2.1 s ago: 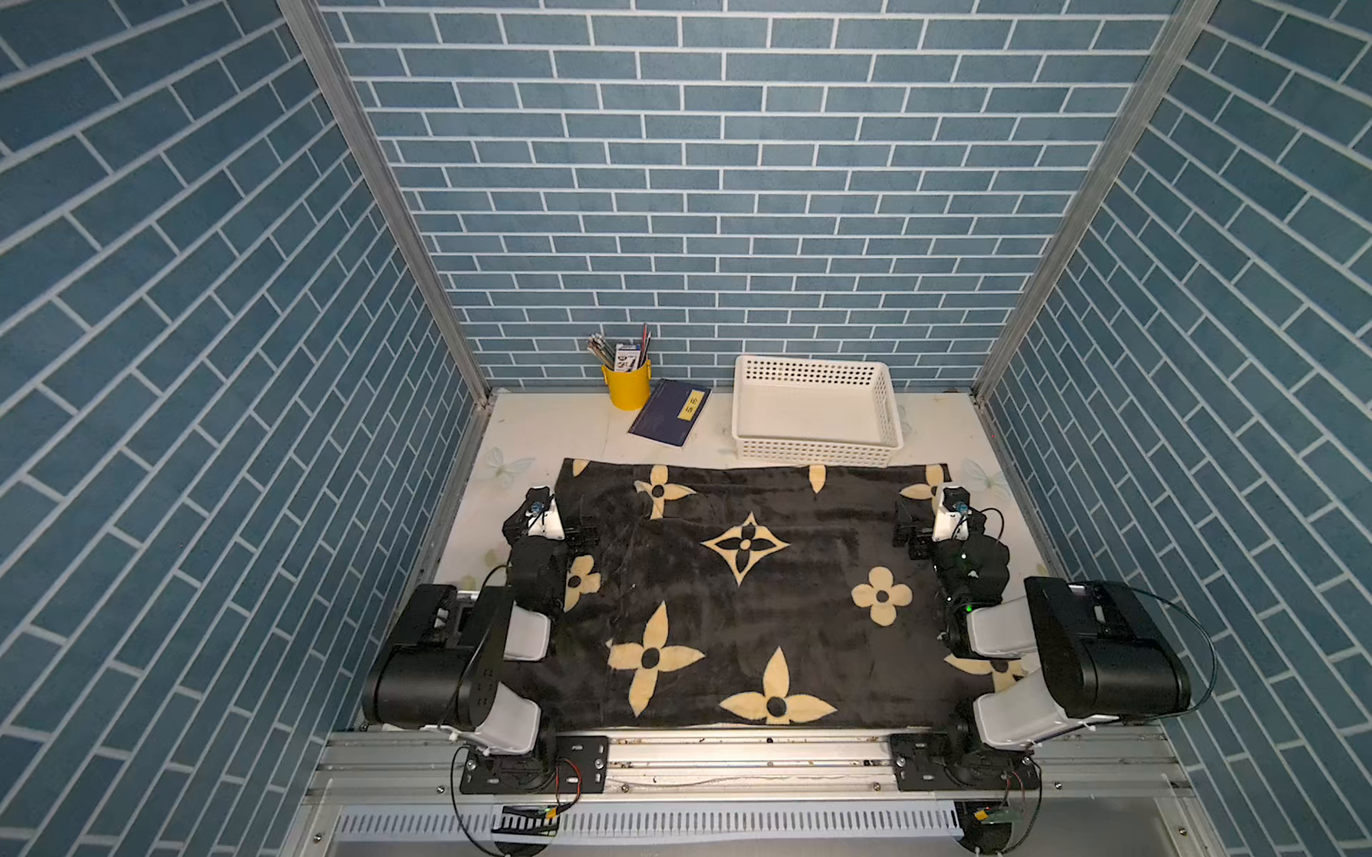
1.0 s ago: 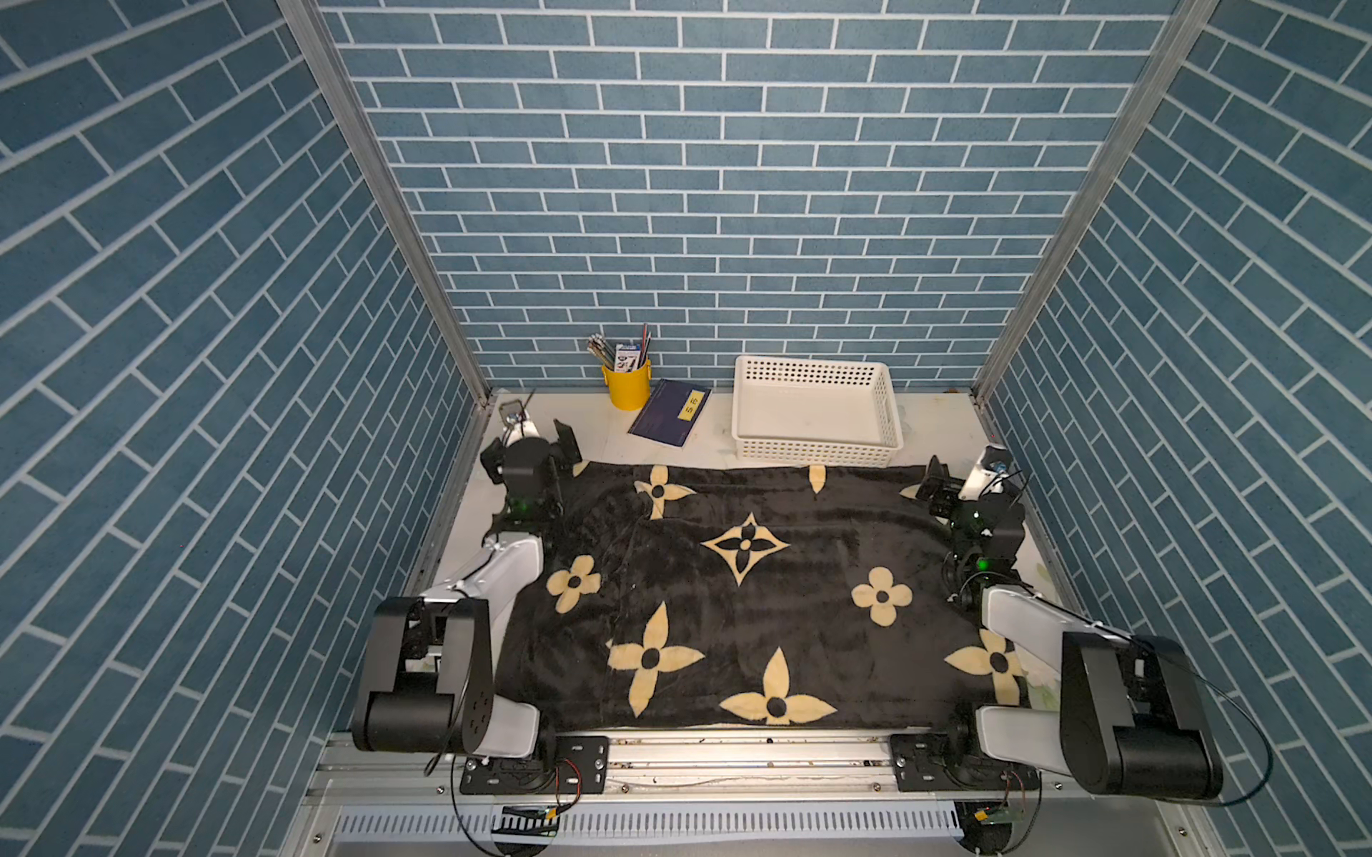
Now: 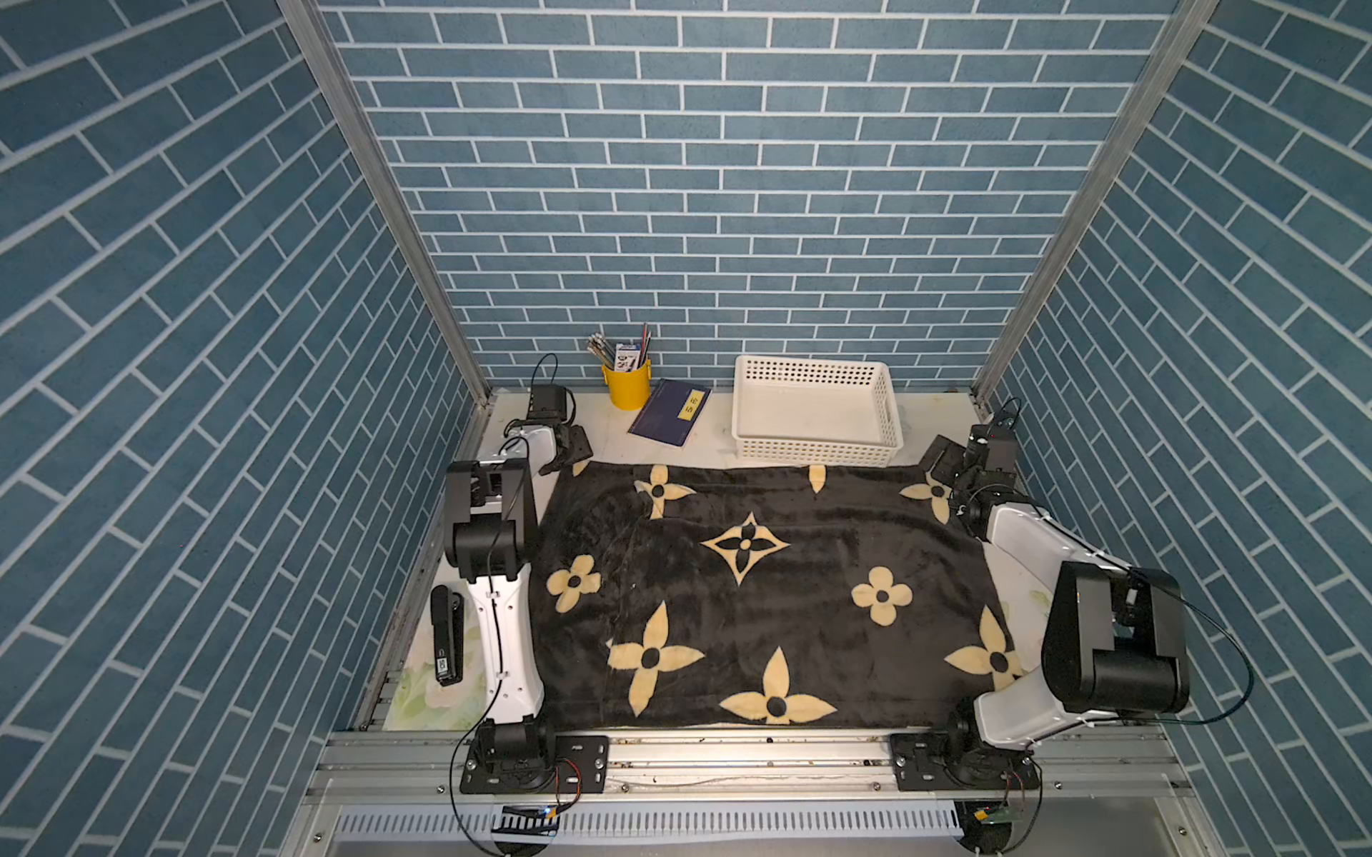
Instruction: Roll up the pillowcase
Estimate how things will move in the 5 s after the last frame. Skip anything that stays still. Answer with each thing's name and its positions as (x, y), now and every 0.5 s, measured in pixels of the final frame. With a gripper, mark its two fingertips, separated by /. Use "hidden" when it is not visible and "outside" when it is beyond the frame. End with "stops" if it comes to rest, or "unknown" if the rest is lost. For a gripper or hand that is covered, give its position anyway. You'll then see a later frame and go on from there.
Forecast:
black pillowcase with beige flowers: (757, 589) (757, 589) (757, 589) (757, 589) (757, 588) (757, 572) (757, 540) (759, 555) (759, 579) (759, 596) (761, 600)
left gripper: (566, 473)/(587, 450) (570, 474)/(587, 458) (576, 470)/(587, 463) (579, 469)/(587, 463) (575, 465)/(584, 458) (565, 444)/(574, 437) (555, 411)/(564, 405) (548, 443)/(556, 437) (537, 505)/(545, 498) (527, 565)/(536, 559) (525, 590)/(533, 584)
right gripper: (928, 476)/(939, 443) (932, 475)/(942, 448) (943, 470)/(951, 443) (937, 466)/(945, 448) (941, 464)/(948, 456) (959, 445)/(966, 436) (980, 411)/(986, 403) (987, 459)/(994, 450) (998, 518)/(1005, 509) (997, 578)/(1003, 569) (1001, 603)/(1008, 594)

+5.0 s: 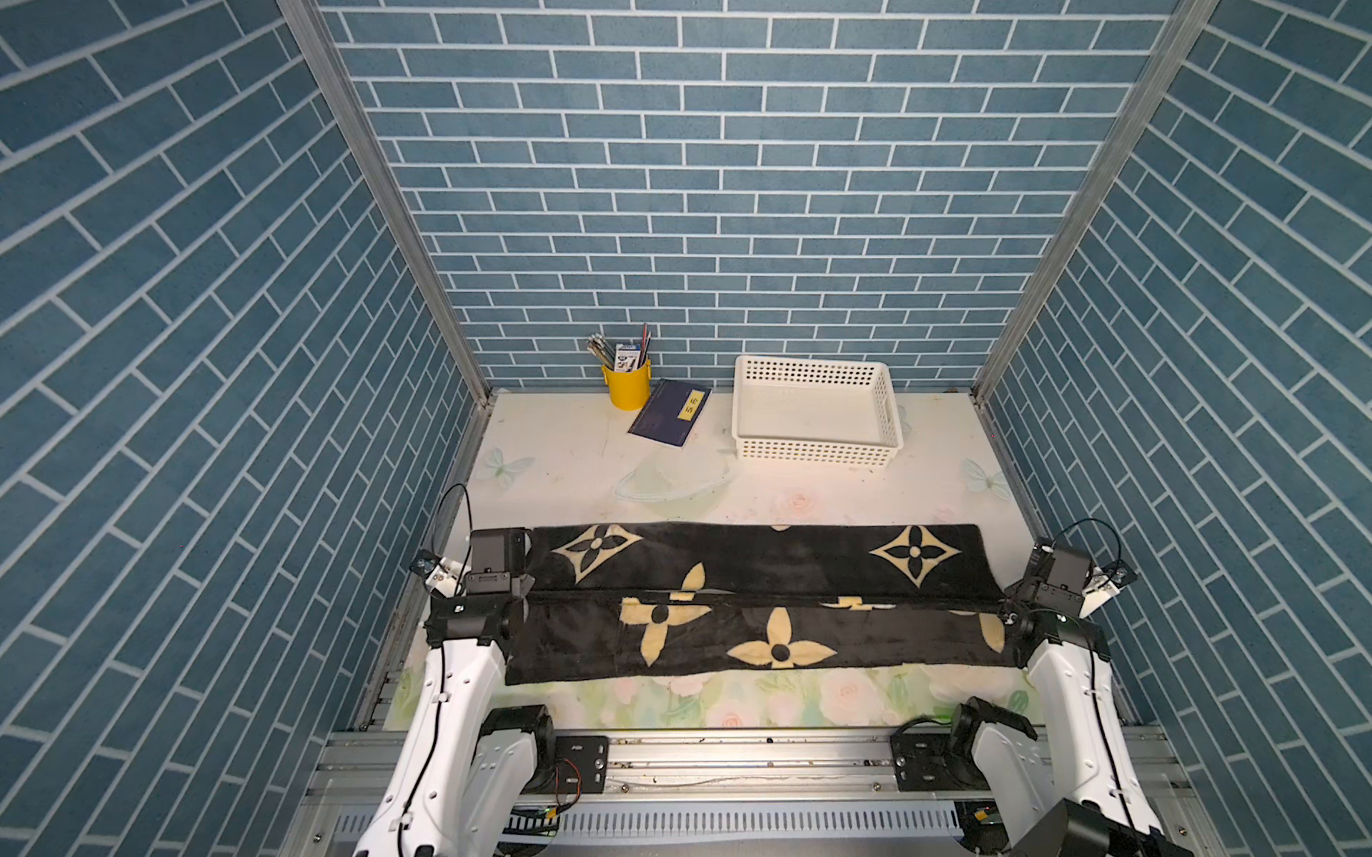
black pillowcase with beige flowers: (761, 600) (761, 602) (761, 602) (761, 602) (761, 602) (764, 597) (775, 573) (780, 552) (777, 547) (776, 546) (810, 546)
white plastic basket: (815, 409) (815, 409) (815, 409) (815, 409) (815, 409) (815, 409) (815, 408) (798, 406) (767, 405) stops
left gripper: (525, 589)/(534, 583) (519, 606)/(527, 600) (517, 617)/(525, 611) (515, 626)/(527, 600) (541, 591)/(568, 562) (573, 576)/(601, 552) (612, 576)/(632, 558) (637, 571)/(653, 554) (639, 558)/(650, 537) (643, 563)/(658, 544) (701, 581)/(714, 563)
right gripper: (1001, 602)/(1008, 593) (1001, 611)/(1008, 602) (999, 619)/(1005, 611) (999, 626)/(1004, 587) (967, 611)/(960, 575) (939, 588)/(931, 566) (933, 520)/(929, 504) (913, 462)/(912, 447) (881, 439)/(881, 424) (885, 491)/(883, 469) (911, 508)/(911, 493)

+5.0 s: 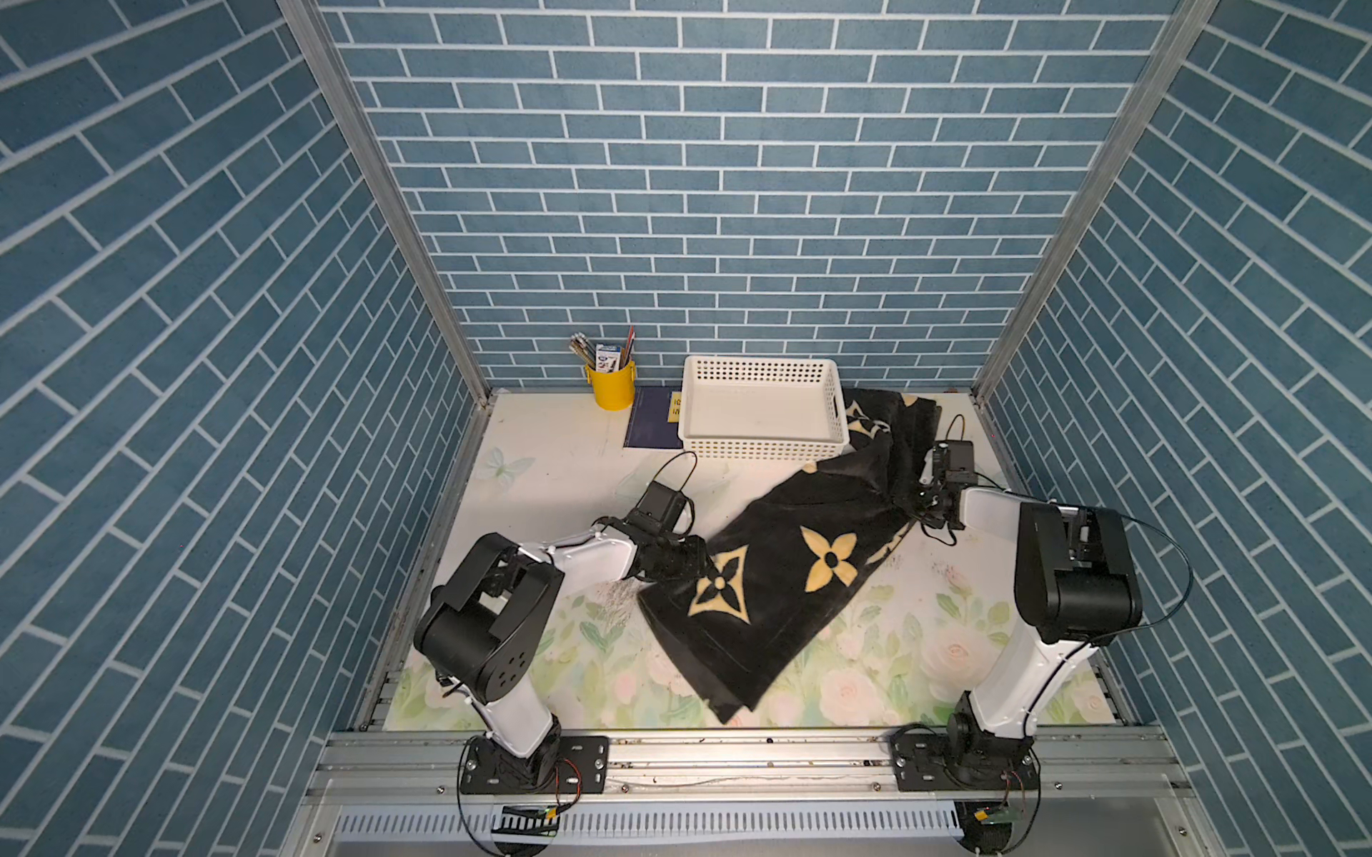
black pillowcase with beige flowers: (810, 546) (845, 551) (845, 551) (845, 551) (845, 551) (844, 551) (840, 553) (837, 553) (833, 545) stops
left gripper: (701, 581)/(714, 563) (728, 579)/(740, 559) (715, 603)/(726, 577) (722, 608)/(735, 581) (718, 611)/(735, 584) (717, 621)/(733, 599) (713, 620)/(722, 611) (706, 616)/(715, 607) (691, 585)/(700, 571) (681, 544)/(681, 514) (669, 533)/(669, 504)
right gripper: (911, 508)/(911, 493) (927, 513)/(928, 494) (867, 594)/(872, 565) (831, 671)/(837, 643) (812, 703)/(813, 674) (805, 710)/(806, 687) (792, 703)/(797, 692) (781, 699)/(785, 688) (740, 674)/(745, 663) (703, 673)/(711, 660) (712, 671)/(721, 654)

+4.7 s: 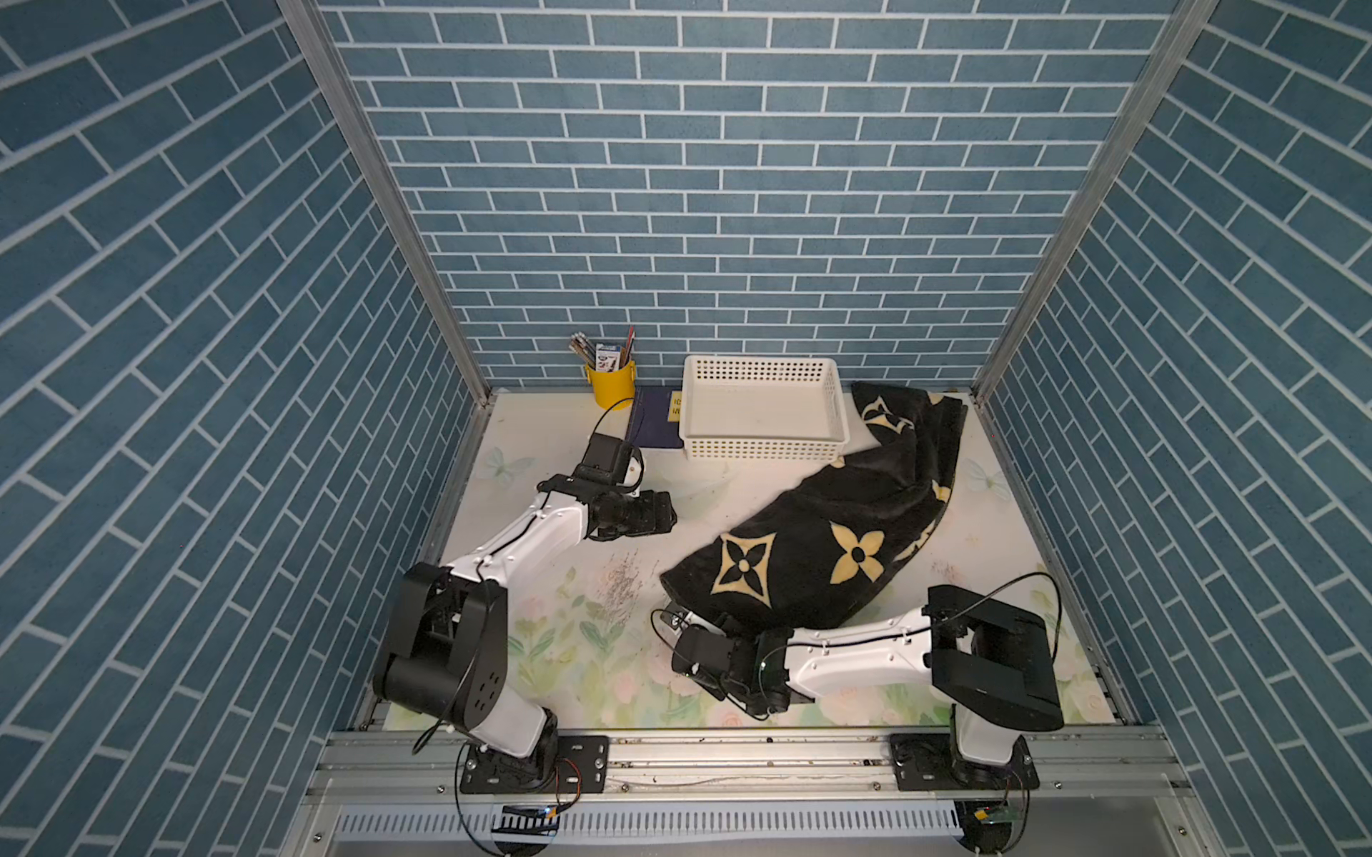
left gripper: (671, 529)/(671, 499) (667, 535)/(667, 507) (669, 555)/(670, 526) (691, 589)/(695, 560) (722, 572)/(725, 545) (733, 572)/(740, 557) stops
right gripper: (697, 679)/(707, 660) (721, 666)/(730, 650) (745, 651)/(751, 639) (762, 637)/(769, 626) (772, 632)/(778, 621) (767, 636)/(774, 602) (763, 675)/(752, 641) (768, 669)/(760, 641) (780, 656)/(774, 636) (799, 657)/(793, 640) (809, 652)/(797, 620)

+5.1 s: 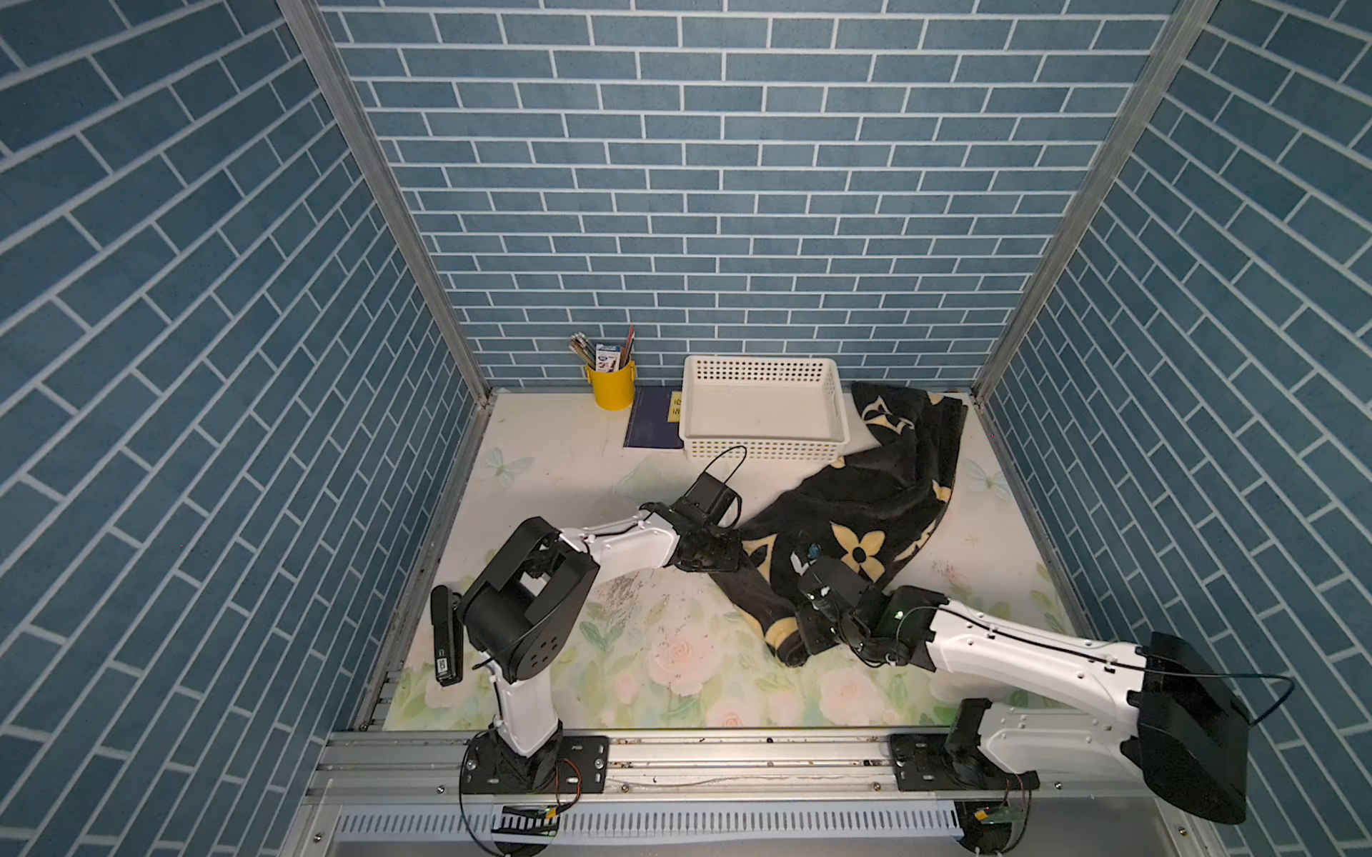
left gripper: (737, 570)/(744, 557) (737, 570)/(744, 557) (737, 570)/(744, 557) (737, 570)/(744, 557) (737, 570)/(744, 557) (742, 560)/(750, 548) (697, 507)/(697, 480) (687, 517)/(685, 487) (710, 552)/(710, 522) (730, 571)/(734, 545) (745, 560)/(751, 546)
right gripper: (810, 651)/(798, 617) (785, 679)/(765, 641) (786, 672)/(765, 633) (770, 656)/(751, 626) (766, 649)/(755, 631) (771, 649)/(762, 634) (750, 653)/(738, 633) (768, 648)/(758, 629) (788, 628)/(781, 612) (797, 618)/(791, 603) (793, 609)/(781, 580)

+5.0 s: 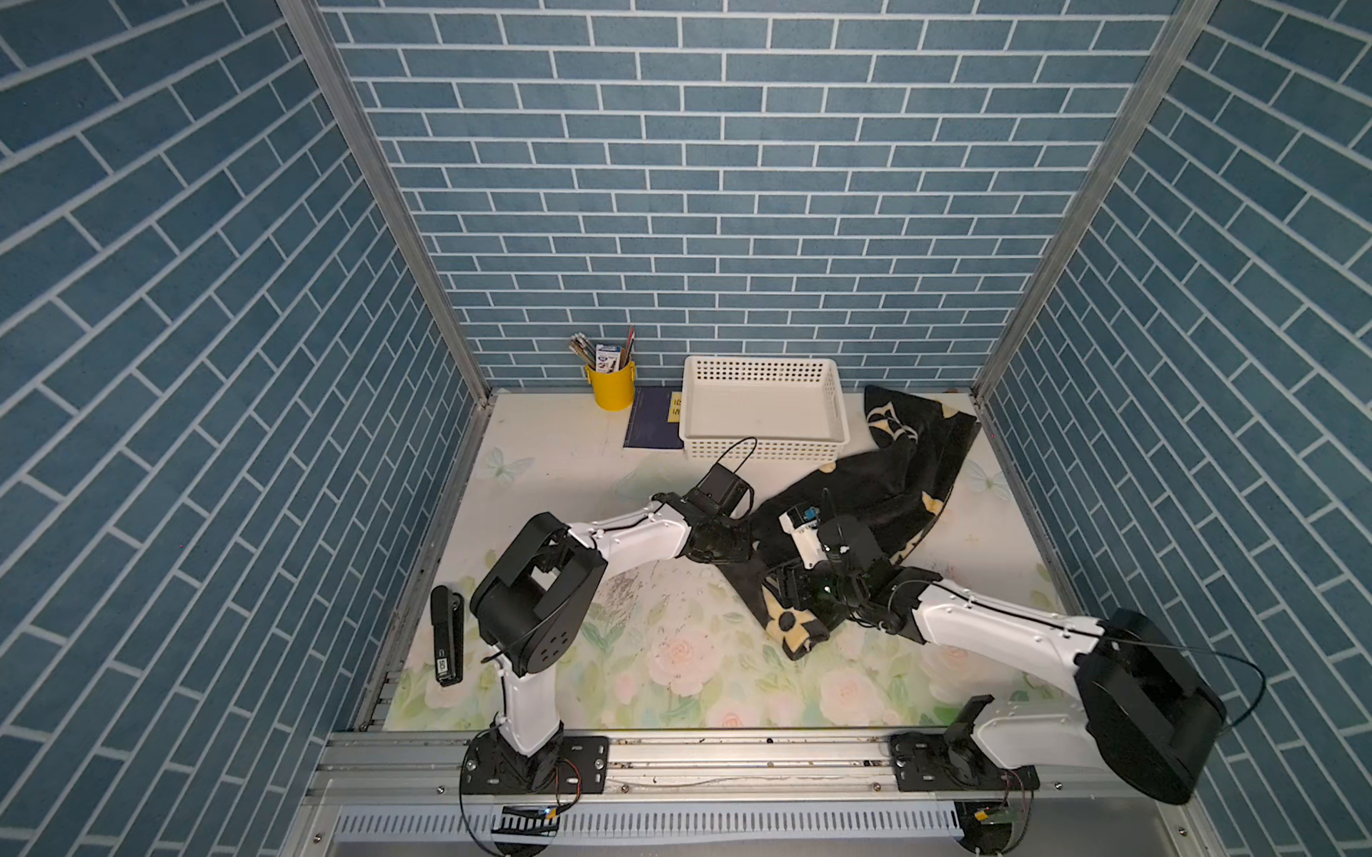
left gripper: (746, 559)/(752, 546) (746, 559)/(752, 546) (746, 559)/(752, 546) (742, 552)/(747, 538) (722, 519)/(720, 493) (713, 513)/(711, 485) (730, 539)/(730, 510) (746, 556)/(749, 530) (744, 553)/(752, 537) (744, 553)/(752, 538) (725, 532)/(732, 512)
right gripper: (793, 608)/(780, 578) (817, 647)/(800, 613) (799, 640)/(778, 606) (771, 643)/(753, 622) (776, 634)/(765, 615) (790, 620)/(781, 602) (801, 599)/(794, 581) (795, 596)/(785, 572) (770, 631)/(752, 604) (769, 633)/(753, 612) (775, 634)/(760, 614)

